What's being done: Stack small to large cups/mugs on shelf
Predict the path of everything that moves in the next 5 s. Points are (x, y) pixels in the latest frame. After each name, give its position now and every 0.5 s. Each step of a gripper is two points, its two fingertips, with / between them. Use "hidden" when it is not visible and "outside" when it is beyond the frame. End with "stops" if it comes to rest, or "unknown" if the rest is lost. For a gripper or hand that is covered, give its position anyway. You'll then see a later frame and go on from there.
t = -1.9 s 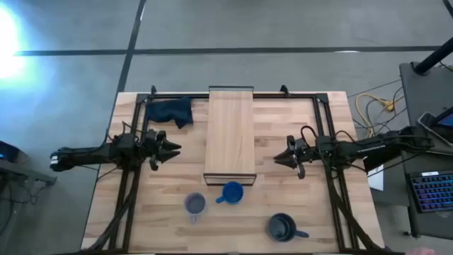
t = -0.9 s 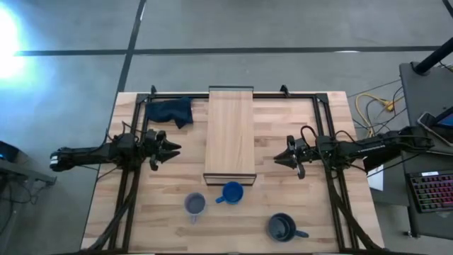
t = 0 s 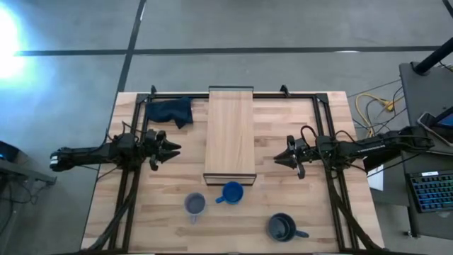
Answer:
robot's left gripper: (182, 149)/(181, 154) (182, 149)/(181, 154) (181, 146)/(181, 151) (164, 125)/(161, 129) (157, 124)/(153, 128) (180, 135)/(179, 137) (176, 145)/(178, 148) (177, 149)/(179, 153) (167, 151)/(170, 155) stops
robot's right gripper: (273, 161)/(273, 159) (273, 161)/(273, 159) (273, 161)/(273, 158) (276, 133)/(276, 132) (277, 131)/(277, 130) (290, 120)/(289, 119) (272, 130)/(273, 129) (269, 163)/(270, 161) (266, 190)/(270, 187) (245, 196)/(253, 195) (235, 196)/(243, 195)

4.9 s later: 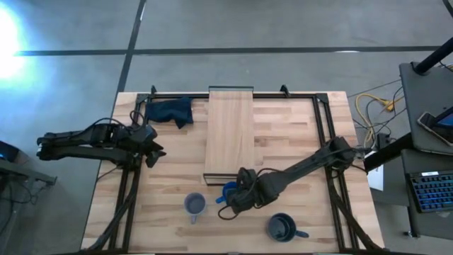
bright blue mug: (231, 193) (231, 193) (230, 193) (229, 193) (224, 194) (227, 198) (230, 202) (233, 206) (247, 207) (246, 181) (241, 147)
robot's left gripper: (165, 150)/(167, 154) (163, 150)/(166, 154) (162, 150)/(165, 154) (163, 148)/(167, 152) (165, 148)/(168, 152) (165, 147)/(167, 152) (165, 147)/(167, 152) (166, 147)/(168, 152) (168, 147)/(171, 151) (171, 149)/(174, 153) (176, 149)/(179, 154)
robot's right gripper: (236, 196)/(244, 195) (237, 197)/(242, 196) (237, 196)/(244, 195) (238, 196)/(245, 195) (231, 200)/(237, 200) (232, 200)/(239, 200) (237, 203)/(242, 203) (243, 205)/(243, 205) (253, 211)/(253, 211) (253, 176)/(253, 176) (250, 125)/(250, 125)

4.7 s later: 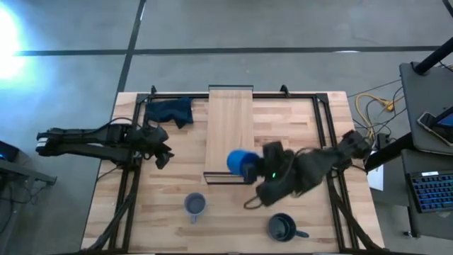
bright blue mug: (242, 163) (240, 136) (237, 110) (236, 95) stops
robot's left gripper: (172, 150)/(175, 155) (177, 151)/(179, 155) (177, 152)/(179, 156) (178, 154)/(181, 159) (182, 155)/(186, 159) (186, 148)/(188, 152) (183, 147)/(186, 151) stops
robot's right gripper: (253, 154)/(253, 154) (246, 107)/(247, 107) (242, 89)/(242, 89) (242, 90)/(242, 90) (241, 90)/(241, 90) (239, 89)/(239, 89) (236, 89)/(239, 87) (239, 81)/(243, 78) (242, 104)/(242, 103) (242, 110)/(242, 110) (241, 110)/(241, 110)

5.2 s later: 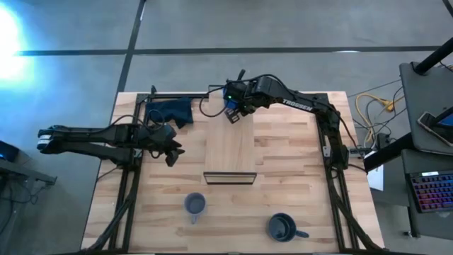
robot's left gripper: (182, 146)/(185, 151) (183, 146)/(185, 151) (182, 146)/(185, 150) (191, 143)/(193, 148) (195, 145)/(195, 150) (184, 162)/(185, 167) (179, 170)/(179, 175) (182, 172)/(183, 176) stops
robot's right gripper: (243, 108)/(243, 108) (247, 99)/(247, 99) (246, 100)/(246, 100) (254, 113)/(257, 112) (257, 135)/(263, 132) (257, 151)/(264, 148) (258, 170)/(265, 168) (286, 207)/(294, 205) (292, 225)/(300, 223) (291, 224)/(299, 222) (288, 227)/(295, 224)

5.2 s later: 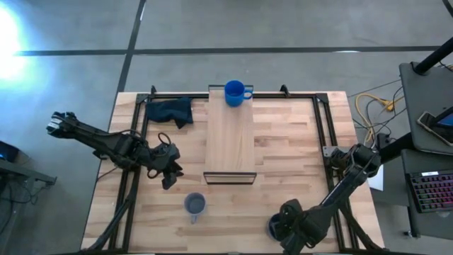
large dark navy mug: (283, 227) (281, 226) (278, 215) (268, 186) (249, 145) (241, 131) (237, 123) (238, 116) stops
robot's right gripper: (289, 226)/(295, 224) (290, 221)/(290, 221) (288, 215)/(288, 215) (279, 180)/(279, 180) (258, 135)/(259, 135) (241, 122)/(241, 122) (243, 115)/(243, 115) (243, 110)/(244, 110) (243, 110)/(244, 109) (241, 110)/(246, 107) (249, 111)/(254, 107)

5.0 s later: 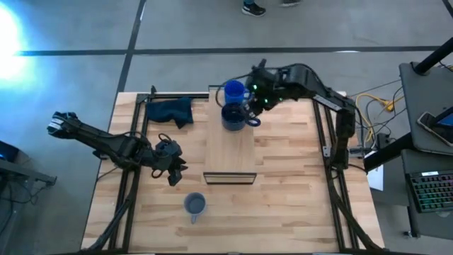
robot's left gripper: (187, 164)/(188, 168) (186, 157)/(187, 161) (172, 149)/(173, 154) (171, 148)/(171, 153) (172, 149)/(172, 154) (174, 150)/(174, 154) stops
robot's right gripper: (249, 111)/(254, 107) (242, 136)/(243, 135) (230, 135)/(230, 135) (231, 130)/(232, 130) (233, 126)/(234, 126) (233, 125)/(234, 125) (229, 123)/(231, 123) (243, 96)/(250, 96) (242, 87)/(250, 87) stops

